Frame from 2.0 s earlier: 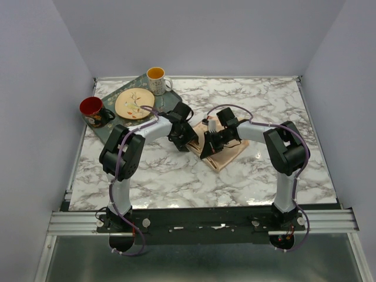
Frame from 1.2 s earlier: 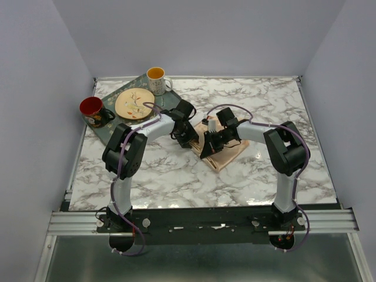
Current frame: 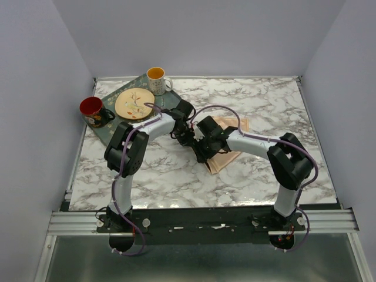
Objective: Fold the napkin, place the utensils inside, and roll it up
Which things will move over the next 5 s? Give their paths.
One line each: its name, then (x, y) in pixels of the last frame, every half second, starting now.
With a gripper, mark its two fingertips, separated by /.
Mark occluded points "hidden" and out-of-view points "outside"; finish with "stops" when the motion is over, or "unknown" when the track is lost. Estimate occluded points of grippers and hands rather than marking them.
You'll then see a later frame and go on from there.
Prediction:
robot's left gripper: (193, 146)/(193, 146) (193, 146)/(193, 146) (192, 145)/(192, 145) (172, 136)/(183, 130) (169, 147)/(175, 145) (179, 137)/(180, 137) (180, 138)/(181, 137) (179, 137)/(184, 136) (190, 153)/(194, 150) (200, 143)/(200, 143) (192, 143)/(192, 143)

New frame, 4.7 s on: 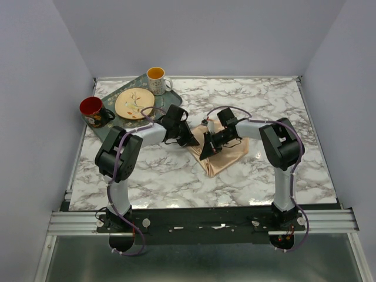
peach cloth napkin: (217, 146) (216, 145) (217, 145) (220, 143) (220, 143) (220, 143) (221, 144) (222, 146) (223, 144) stops
robot's left gripper: (198, 143)/(198, 143) (190, 136)/(190, 136) (177, 135)/(187, 135) (190, 145)/(197, 149) (190, 149)/(200, 145) (194, 150)/(202, 143) (193, 151)/(198, 147) (195, 150)/(195, 150) stops
robot's right gripper: (201, 159)/(201, 159) (202, 158)/(202, 158) (203, 158)/(203, 158) (207, 158)/(207, 158) (207, 158)/(207, 158) (207, 158)/(207, 158) (207, 158)/(207, 158) (205, 158)/(207, 158) (204, 156)/(212, 150) stops

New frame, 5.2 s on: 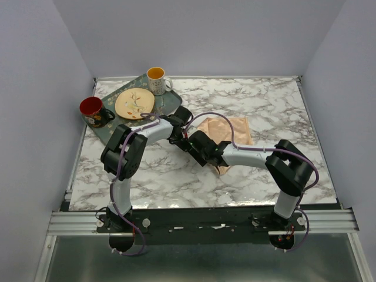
peach cloth napkin: (223, 142) (222, 140) (219, 139) (217, 139) (212, 144) (209, 145) stops
robot's left gripper: (196, 151)/(196, 151) (196, 152)/(196, 152) (194, 150)/(194, 150) (188, 150)/(193, 145) (176, 146)/(187, 136) (163, 139)/(173, 130) (181, 156)/(191, 152) (185, 157)/(193, 147) (185, 159)/(191, 150) (186, 157)/(192, 148) (189, 156)/(193, 148)
robot's right gripper: (202, 158)/(210, 150) (203, 158)/(210, 151) (202, 156)/(204, 154) (201, 156)/(202, 155) (197, 156)/(197, 156) (194, 160)/(195, 159) stops

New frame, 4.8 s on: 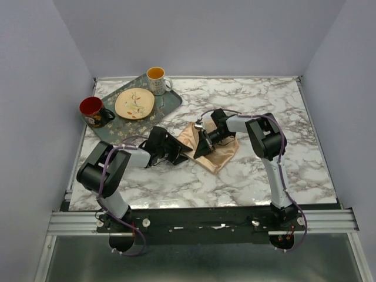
robot's left gripper: (187, 157)/(191, 149) (190, 155)/(193, 149) (191, 153)/(191, 152) (191, 151)/(191, 151) (191, 150)/(191, 150) (188, 153)/(188, 153) (187, 155)/(187, 155) (187, 156)/(188, 155) (187, 156)/(187, 156) (180, 156)/(188, 146) (166, 145)/(178, 132)
robot's right gripper: (194, 158)/(194, 158) (194, 158)/(194, 158) (194, 158)/(194, 158) (195, 154)/(198, 155) (197, 154)/(203, 149) (195, 162)/(201, 155) (192, 161)/(198, 154) (191, 163)/(196, 156) (194, 161)/(194, 161) stops

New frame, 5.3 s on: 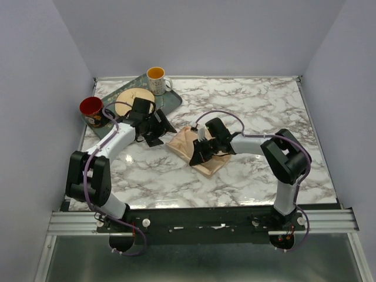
peach cloth napkin: (201, 150) (203, 154) (204, 155) (204, 156) (205, 156) (206, 156) (206, 157) (207, 157) (212, 161) stops
robot's left gripper: (163, 142)/(176, 132) (172, 161)/(182, 151) (178, 160)/(186, 152) (178, 160)/(184, 153) (177, 165)/(184, 158) (181, 164)/(187, 156) (185, 160)/(188, 156) (185, 158)/(189, 155) (189, 160)/(189, 160) stops
robot's right gripper: (191, 165)/(191, 165) (192, 169)/(192, 169) (192, 170)/(192, 170) (192, 171)/(192, 171) (193, 171)/(193, 171) (192, 170)/(192, 170) (193, 170)/(193, 170) (194, 169)/(194, 169) (194, 166)/(201, 163) (191, 172)/(199, 167) (193, 171)/(196, 169)

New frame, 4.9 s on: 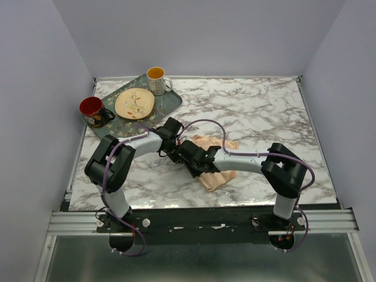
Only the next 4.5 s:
peach cloth napkin: (213, 161) (213, 161) (208, 159) (205, 158) (205, 159) (206, 160) (208, 162) (210, 163) stops
robot's left gripper: (189, 162)/(189, 162) (188, 163)/(189, 162) (174, 158)/(185, 147) (172, 167)/(183, 158) (180, 165)/(188, 156) (182, 169)/(191, 160) (185, 167)/(189, 162) (191, 162)/(191, 162) stops
robot's right gripper: (192, 172)/(196, 169) (195, 171)/(195, 171) (193, 169)/(193, 169) (192, 169)/(192, 169) (193, 172)/(193, 172) (193, 172)/(193, 172) (193, 172)/(193, 172) (195, 169)/(197, 169) (195, 169)/(203, 164) (193, 177)/(202, 170)

